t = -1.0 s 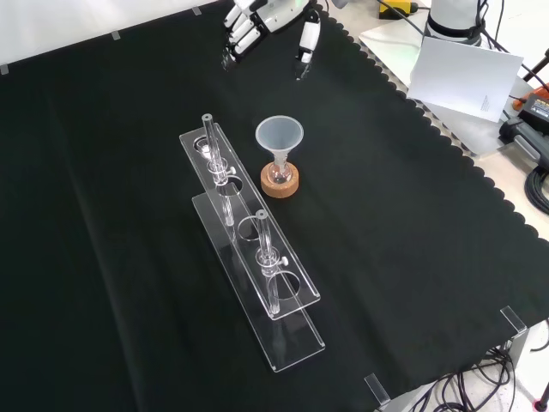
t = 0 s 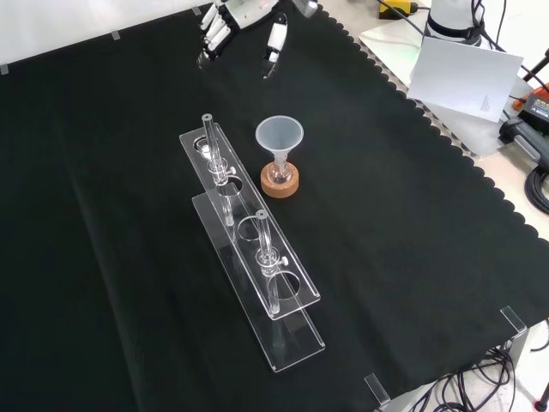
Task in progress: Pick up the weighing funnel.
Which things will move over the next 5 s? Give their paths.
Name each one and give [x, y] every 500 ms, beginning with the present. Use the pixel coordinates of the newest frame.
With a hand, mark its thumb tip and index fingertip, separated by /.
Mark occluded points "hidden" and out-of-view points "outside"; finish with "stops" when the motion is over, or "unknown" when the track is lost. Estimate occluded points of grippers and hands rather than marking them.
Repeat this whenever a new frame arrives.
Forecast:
white five-fingered robot hand: [265, 77]/[202, 67] [256, 96]/[197, 88] [247, 114]/[192, 110] [238, 133]/[188, 131] [232, 142]/[184, 142] [230, 147]/[184, 149] [227, 150]/[183, 151] [225, 151]/[184, 152] stops

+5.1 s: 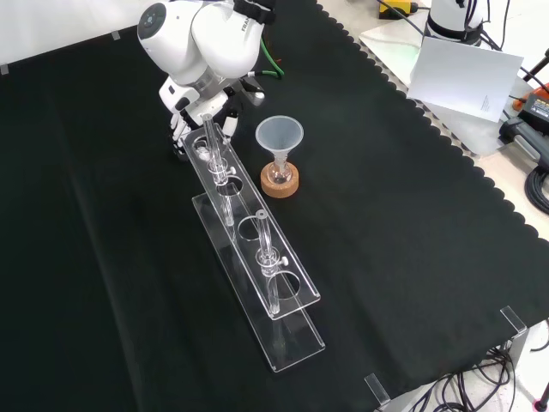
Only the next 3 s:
small clear weighing funnel with white powder: [202, 150] [202, 150] [202, 150] [202, 150] [203, 147] [203, 130] [202, 118]
white five-fingered robot hand: [222, 151]/[184, 157] [222, 152]/[184, 159] [221, 150]/[184, 156] [219, 148]/[187, 155] [219, 145]/[188, 151] [218, 127]/[188, 132] [216, 116]/[188, 120]

